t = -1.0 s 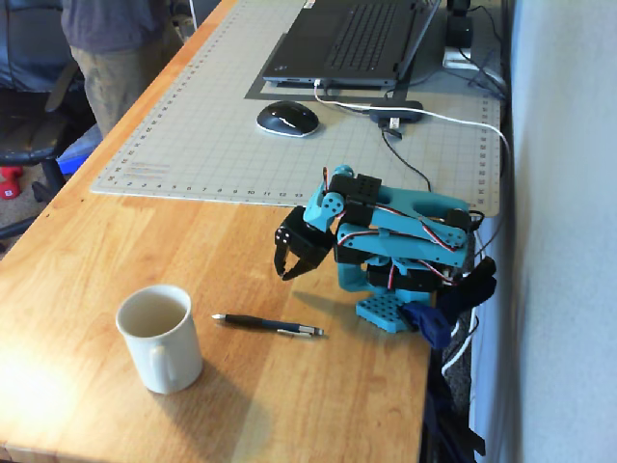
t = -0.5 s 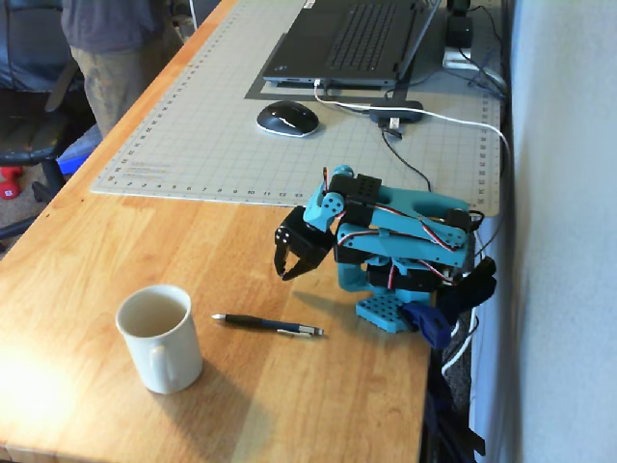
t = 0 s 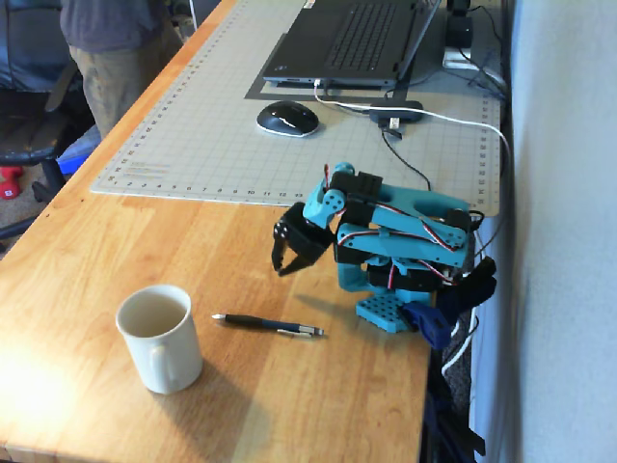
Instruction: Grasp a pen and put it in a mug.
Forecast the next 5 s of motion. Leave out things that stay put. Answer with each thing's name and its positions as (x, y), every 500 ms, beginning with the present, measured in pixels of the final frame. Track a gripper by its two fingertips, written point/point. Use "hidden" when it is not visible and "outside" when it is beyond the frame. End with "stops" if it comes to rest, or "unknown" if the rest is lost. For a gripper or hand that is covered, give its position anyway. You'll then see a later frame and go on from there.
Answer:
black and blue pen: (268, 325) (268, 325) (268, 325) (268, 325) (268, 325) (268, 325) (266, 327) (239, 307) (176, 243) (132, 211) (135, 259)
gripper: (278, 275)/(277, 275) (258, 268)/(258, 268) (246, 281)/(249, 266) (243, 308)/(251, 290) (248, 326)/(257, 307) (250, 332)/(257, 314) (250, 331)/(252, 325) (230, 317)/(233, 312) (161, 241)/(163, 237) (119, 160)/(120, 157) (108, 244)/(108, 238)

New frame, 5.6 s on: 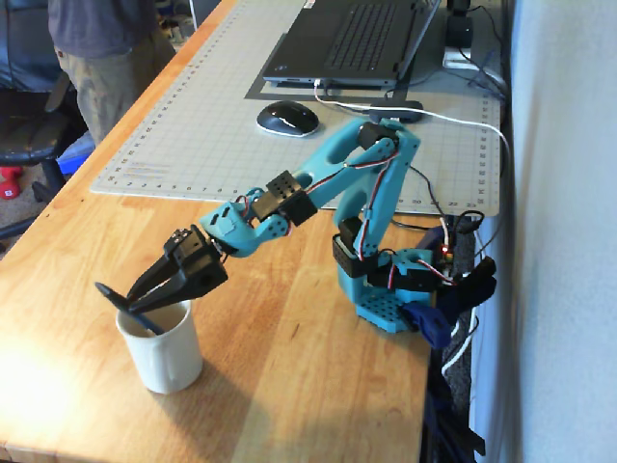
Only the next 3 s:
black and blue pen: (138, 316) (140, 324) (143, 331) (146, 339) stops
gripper: (128, 310)/(126, 303) (148, 267)/(143, 250) (223, 245)/(211, 229) (280, 267)/(268, 259) (276, 262)/(273, 260) (274, 278)/(271, 276) (279, 279)/(276, 278)

